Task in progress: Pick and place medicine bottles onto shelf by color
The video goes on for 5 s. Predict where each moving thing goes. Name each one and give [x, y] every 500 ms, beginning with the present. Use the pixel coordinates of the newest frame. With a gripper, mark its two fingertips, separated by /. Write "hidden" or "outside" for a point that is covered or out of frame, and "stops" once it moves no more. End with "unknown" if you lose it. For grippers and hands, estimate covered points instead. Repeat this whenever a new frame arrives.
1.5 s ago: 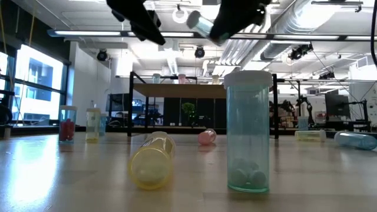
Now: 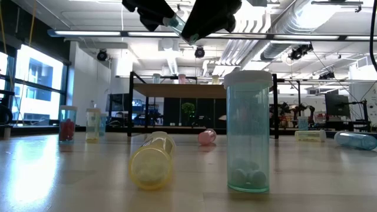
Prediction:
teal pill bottle with white cap: [181, 28] [176, 37] [170, 45] [163, 48] [156, 42] [151, 46] [150, 65] [153, 73] [152, 74] stops
robot's left gripper: [176, 24]/[173, 17] [176, 24]/[173, 17] [170, 35]/[166, 29] [161, 47]/[161, 44] [153, 34]/[154, 33] [149, 42]/[150, 41] [150, 62]/[152, 61] [152, 68]/[154, 67] [151, 71]/[152, 70] stops
robot's right gripper: [185, 38]/[187, 42] [185, 37]/[187, 42] [188, 18]/[192, 28] [205, 0]/[208, 9] [213, 23]/[217, 29] stops

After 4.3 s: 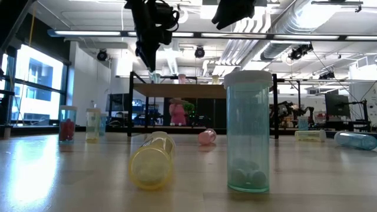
robot's left gripper: [151, 71]/[153, 70] [152, 74]/[153, 73] [151, 75]/[152, 74] [151, 76]/[152, 74] [151, 75]/[152, 74] [146, 72]/[147, 71] [144, 58]/[146, 56] [162, 38]/[162, 32] [165, 43]/[163, 36] [170, 48]/[168, 40] [178, 32]/[175, 20]
robot's right gripper: [213, 24]/[217, 29] [213, 24]/[217, 29] [213, 24]/[217, 29] [213, 24]/[217, 29] [213, 24]/[217, 29] [213, 24]/[217, 29] [219, 15]/[223, 21] [242, 19]/[245, 25] [269, 26]/[272, 29] [316, 60]/[316, 62] outside/[375, 72]

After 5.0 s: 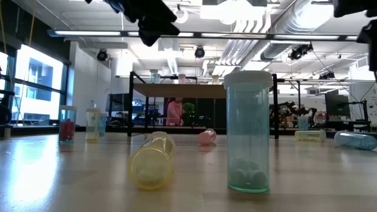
pink pill bottle with white cap: hidden hidden hidden hidden hidden hidden hidden hidden hidden [258, 49] [230, 47]
robot's left gripper: [178, 32]/[175, 20] [179, 21]/[175, 6] [177, 19]/[174, 2] [177, 19]/[175, 2] [177, 19]/[175, 2] [177, 19]/[175, 2] [177, 19]/[175, 2] [178, 21]/[175, 4] [173, 44]/[172, 34] [169, 57]/[170, 51] [166, 62]/[167, 57]
robot's right gripper: outside/[375, 72] outside outside outside outside outside outside outside [369, 49]/[354, 59] [255, 44]/[254, 50] [234, 41]/[234, 45]

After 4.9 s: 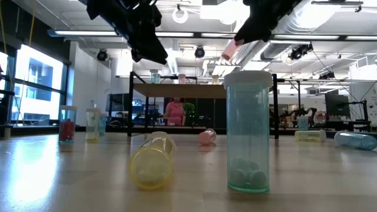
pink pill bottle with white cap: [233, 48] [219, 47] [203, 55] [190, 66] [183, 76] [182, 79] stops
robot's left gripper: [166, 63]/[167, 57] [165, 63]/[166, 58] [147, 75]/[147, 71] [138, 80]/[138, 77] [138, 80]/[138, 77] [137, 81]/[138, 77] [137, 81]/[138, 77] [137, 81]/[138, 77] [137, 81]/[138, 77] [137, 81]/[137, 77] [125, 84]/[125, 80]
robot's right gripper: [235, 41]/[235, 45] [220, 39]/[221, 41] [200, 46]/[201, 47] [192, 64]/[192, 65] [182, 69]/[183, 70] [183, 73]/[184, 74] [183, 73]/[184, 74] [182, 73]/[182, 73] [185, 75]/[185, 75] [190, 72]/[191, 73] [201, 57]/[200, 61]

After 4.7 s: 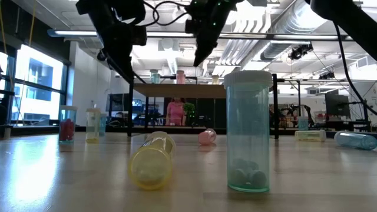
yellow pill bottle with white cap: [93, 125] [93, 125] [93, 125] [93, 125] [93, 125] [93, 125] [93, 125] [93, 125] [99, 120] [128, 96] [149, 75]
robot's left gripper: [132, 83]/[132, 79] [117, 87]/[116, 83] [95, 96]/[96, 91] [95, 96]/[98, 93] [98, 97]/[101, 93] [94, 109]/[97, 106] [92, 114]/[94, 112] [90, 122]/[92, 121] [93, 120]/[93, 119] [129, 92]/[129, 90] [149, 74]/[150, 71]
robot's right gripper: [195, 65]/[195, 66] [205, 57]/[205, 62] [208, 56]/[208, 61] [205, 55]/[205, 60] [203, 53]/[202, 58] [203, 53]/[202, 58] [203, 53]/[202, 58] [202, 53]/[202, 58] [208, 49]/[207, 53] [222, 42]/[221, 47] [246, 45]/[244, 51]

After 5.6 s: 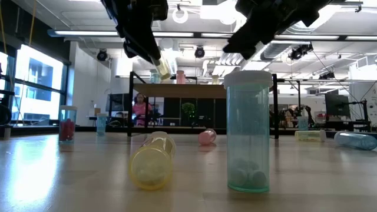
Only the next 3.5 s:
yellow pill bottle with white cap: [161, 65] [181, 51] [193, 41] [199, 36] [199, 36] [200, 23] hidden hidden
robot's left gripper: [159, 64]/[159, 60] [177, 52]/[175, 48] [189, 38]/[189, 34] [193, 34]/[193, 29] [194, 32]/[194, 27] [194, 35]/[195, 27] [194, 16]/[196, 5] outside
robot's right gripper: [228, 43]/[224, 51] [201, 47]/[198, 56] [197, 40]/[194, 49] [197, 37]/[194, 45] [197, 38]/[195, 43] [198, 32]/[197, 36] [212, 1]/[210, 6] outside

